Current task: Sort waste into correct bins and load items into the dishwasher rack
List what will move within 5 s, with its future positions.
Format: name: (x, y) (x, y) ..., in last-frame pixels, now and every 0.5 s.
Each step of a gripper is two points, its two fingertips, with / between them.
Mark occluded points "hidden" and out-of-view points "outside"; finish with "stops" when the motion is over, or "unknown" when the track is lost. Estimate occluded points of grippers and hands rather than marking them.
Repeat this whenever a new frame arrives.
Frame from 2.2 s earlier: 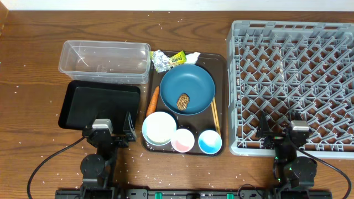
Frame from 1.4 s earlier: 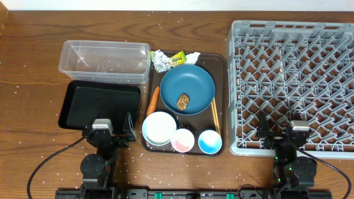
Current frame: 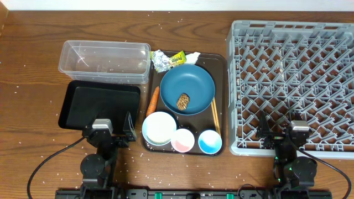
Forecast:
pink cup: (183, 140) (183, 140) (183, 140) (183, 140) (183, 140) (183, 142) (183, 122) (189, 92) (196, 98) (197, 101) (207, 94)
robot's left gripper: (99, 114)/(127, 113) (98, 106)/(130, 110) (104, 90)/(136, 93) (139, 116)/(166, 123) (161, 132)/(177, 139) (173, 139)/(176, 140) (171, 128)/(171, 128) (180, 86)/(180, 86) (192, 97)/(192, 98) (192, 99)/(192, 99) (183, 86)/(190, 90)
robot's right gripper: (263, 112)/(294, 113) (255, 116)/(287, 109) (258, 102)/(289, 98) (251, 100)/(278, 103) (254, 99)/(281, 105) (254, 99)/(282, 105) (254, 100)/(282, 105) (236, 90)/(253, 82) (212, 115)/(215, 93) (200, 115)/(200, 100) (215, 104)/(216, 92)

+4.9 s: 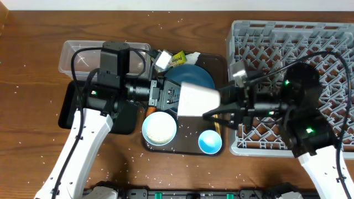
pink cup: (198, 101) (247, 97) (299, 113) (306, 134) (297, 139) stops
light blue cup: (210, 142) (210, 142) (210, 142) (210, 142) (210, 142) (210, 142) (210, 142) (210, 142) (201, 126) (192, 95) (195, 85)
robot's left gripper: (188, 90)/(194, 95) (165, 76)/(174, 75) (165, 75)/(174, 75) (164, 75)/(174, 75) (164, 76)/(174, 75) (172, 98)/(188, 93) (181, 128)/(204, 138) (195, 135)/(202, 139) (194, 138)/(194, 138) (174, 83)/(174, 82) (185, 86)/(185, 86)
robot's right gripper: (206, 111)/(206, 97) (259, 84)/(266, 85) (298, 118)/(311, 128) (304, 131)/(319, 141) (295, 121)/(319, 136) (300, 97)/(329, 113) (295, 99)/(323, 115) (294, 99)/(321, 116) (293, 100)/(321, 116) (267, 99)/(284, 101) (219, 110)/(226, 86)

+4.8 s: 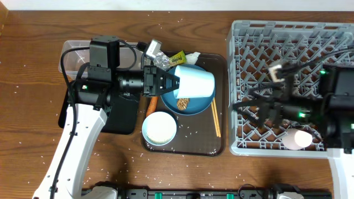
light blue cup: (194, 82) (196, 90) (199, 90) (228, 87) (319, 104) (333, 125) (332, 135) stops
robot's left gripper: (184, 83)/(184, 83) (189, 91)/(189, 91) (192, 90)/(193, 90) (188, 87)/(194, 85) (187, 87)/(194, 84) (187, 87)/(194, 84) (187, 87)/(194, 84) (187, 86)/(194, 84) (168, 94)/(189, 92) (153, 89)/(172, 88) (161, 91)/(166, 91)
robot's right gripper: (232, 106)/(243, 91) (206, 108)/(211, 81) (199, 104)/(201, 88) (229, 97)/(238, 91) (315, 112)/(330, 120) (337, 126)/(350, 138) (332, 129)/(347, 145) (323, 114)/(342, 136) (328, 86)/(353, 106) (313, 86)/(337, 103) (309, 86)/(334, 102)

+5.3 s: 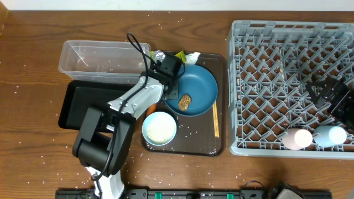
dark blue plate: (190, 90) (175, 91) (133, 101) (85, 100) (72, 92) (77, 90) (81, 89) (89, 82) (136, 77) (203, 81) (217, 90)
brown mushroom: (185, 102) (180, 106) (142, 112) hidden hidden hidden hidden hidden (127, 118) hidden hidden
robot's left gripper: (163, 91)/(166, 91) (160, 89)/(161, 89) (95, 104)/(96, 104) (59, 110)/(60, 110) (63, 91)/(64, 91) (69, 87)/(70, 87) (70, 87)/(70, 87) (70, 87)/(71, 87) (110, 71)/(111, 71) (174, 76)/(175, 76) (172, 77)/(192, 81)
robot's right gripper: (309, 85)/(333, 102) (310, 86)/(335, 103) (311, 87)/(336, 104) (311, 87)/(336, 104) (311, 87)/(336, 104) (311, 87)/(336, 104) (310, 88)/(335, 105) (310, 88)/(335, 105) (281, 85)/(306, 92) (239, 88)/(259, 82) (241, 79)/(241, 79)

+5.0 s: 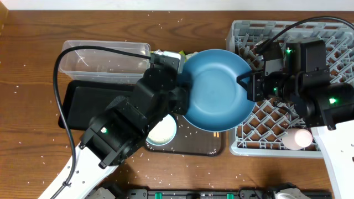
dark blue plate: (217, 90) (301, 63) hidden hidden (339, 67) (329, 68) (314, 74) (307, 77) stops
robot's left gripper: (172, 77)/(192, 81) (165, 76)/(198, 84) (161, 82)/(194, 90) (160, 85)/(192, 93) (159, 86)/(192, 94) (159, 86)/(192, 94) (159, 86)/(192, 94) (148, 82)/(182, 91) (145, 94)/(173, 101) (164, 125)/(181, 130) (174, 132)/(181, 134)
robot's right gripper: (241, 79)/(241, 79) (346, 65)/(346, 65) outside outside outside (321, 49)/(345, 29) (278, 62)/(303, 45) (250, 71)/(280, 67) (262, 86)/(294, 90) (293, 85)/(325, 100) (292, 84)/(323, 99)

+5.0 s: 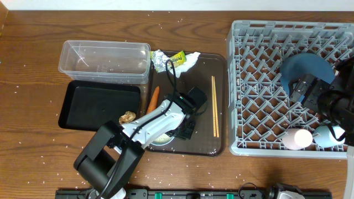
brown mushroom: (127, 118) (127, 118) hidden (127, 118) (127, 118) (127, 118) (127, 118) (127, 118) (124, 120) (119, 124) (116, 127)
light blue bowl: (159, 128) (158, 122) (136, 107) (117, 102) (114, 101) (110, 100) (110, 102) (111, 105) (113, 108) (111, 111) (110, 112)
white rice: (160, 129) (158, 124) (136, 110) (114, 108) (107, 112) (101, 115) (100, 116) (100, 116) (96, 118) (95, 119) (93, 121)
black tray bin: (100, 107) (100, 107) (100, 107) (100, 107) (100, 107) (100, 107) (100, 107) (100, 107) (96, 108) (93, 109) (91, 110)
robot's left gripper: (174, 132)/(181, 134) (176, 132)/(176, 133) (144, 99)/(145, 99) (121, 94)/(121, 94) (102, 91)/(102, 91) (106, 96)/(106, 96) (106, 96)/(106, 96) (108, 101)/(108, 100) (122, 106)/(123, 106) (122, 107)/(123, 107) (115, 113)/(121, 111)

